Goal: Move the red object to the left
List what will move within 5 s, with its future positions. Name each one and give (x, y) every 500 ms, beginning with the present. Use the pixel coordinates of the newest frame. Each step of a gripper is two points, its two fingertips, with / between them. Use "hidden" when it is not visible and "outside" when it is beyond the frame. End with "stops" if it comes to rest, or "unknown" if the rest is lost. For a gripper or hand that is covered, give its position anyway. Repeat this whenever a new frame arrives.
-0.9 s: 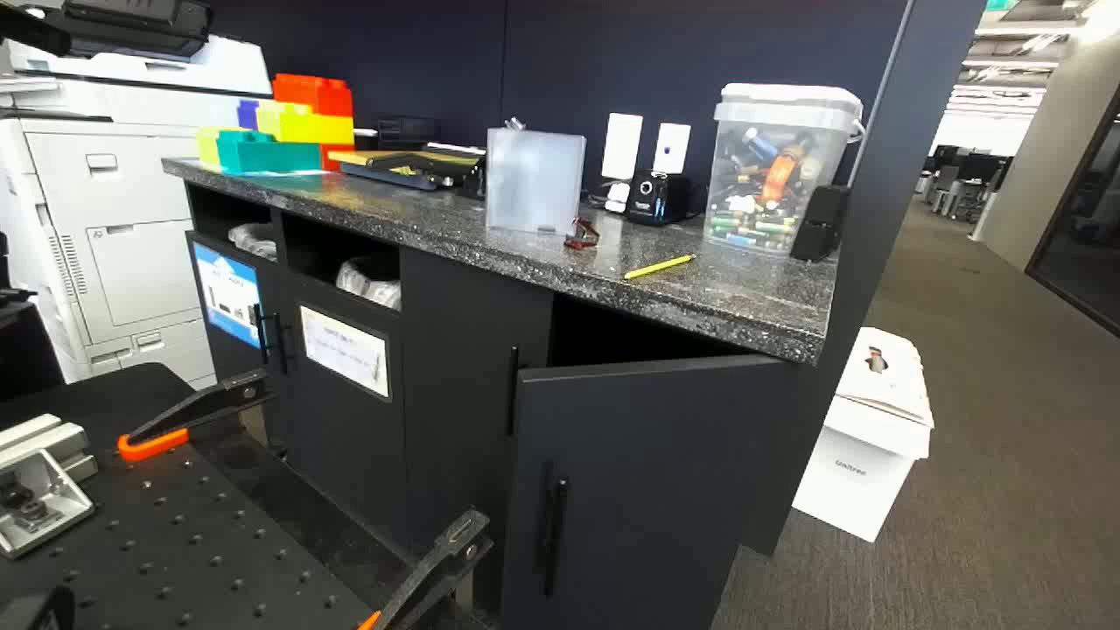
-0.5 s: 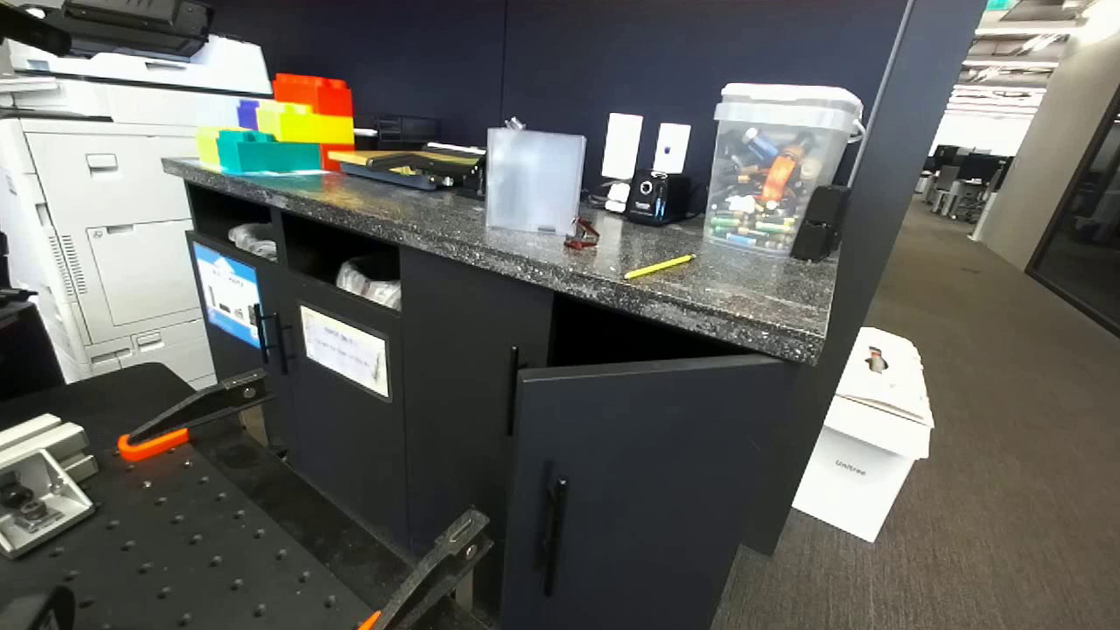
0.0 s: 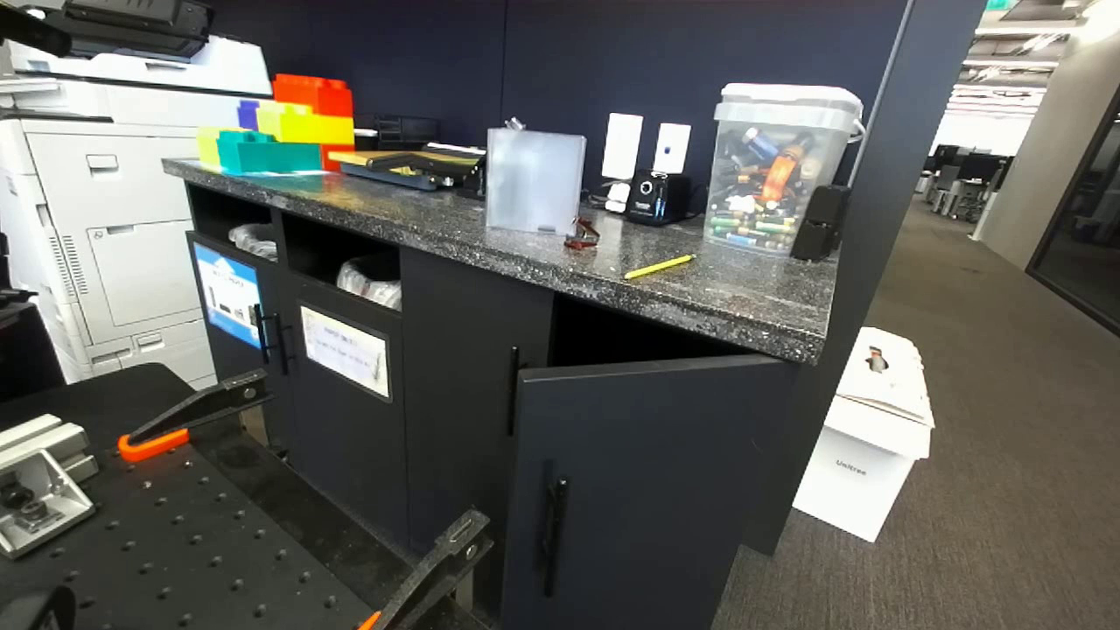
dark red staple remover: (581, 234) (581, 234) (581, 234) (581, 234) (581, 234) (581, 234) (583, 236) (587, 239) (590, 238) (570, 216) (535, 182)
gripper: outside outside (610, 68)/(560, 74) (653, 147)/(612, 145) (629, 193)/(602, 185) (603, 211)/(586, 200) (596, 231)/(582, 220) (588, 245)/(582, 238) (595, 250)/(591, 246) (567, 221)/(561, 219) (541, 186)/(531, 186)

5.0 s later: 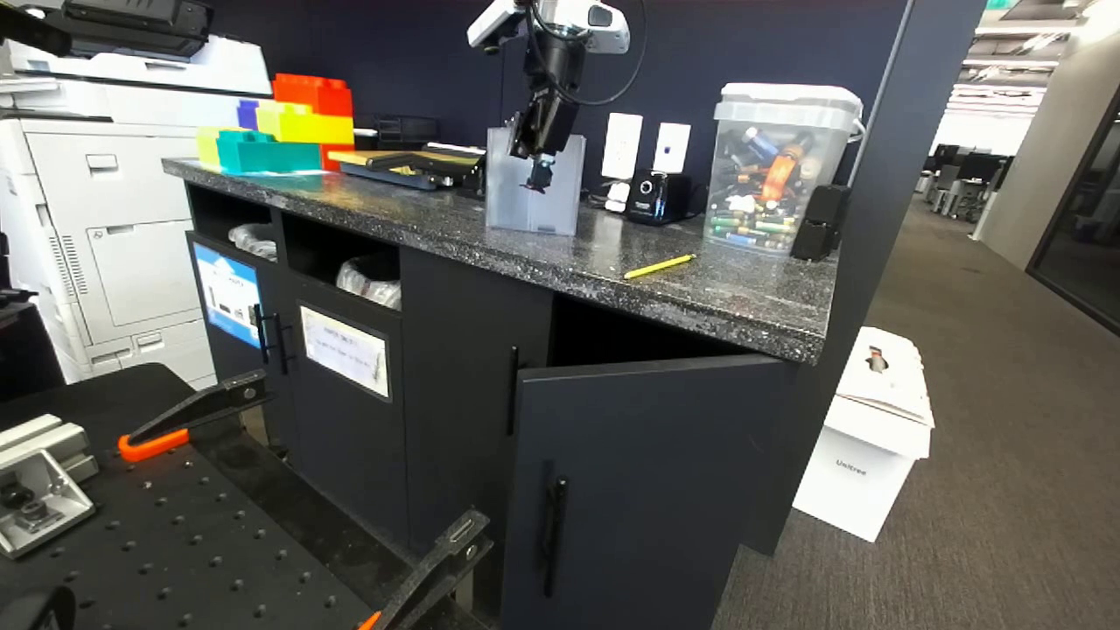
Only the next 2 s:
dark red staple remover: (535, 182) (453, 182) (345, 201) (376, 205) (407, 209)
gripper: (541, 186)/(531, 186) (451, 184)/(441, 185) (344, 206)/(337, 205) (397, 178)/(391, 178) (423, 218)/(418, 218)

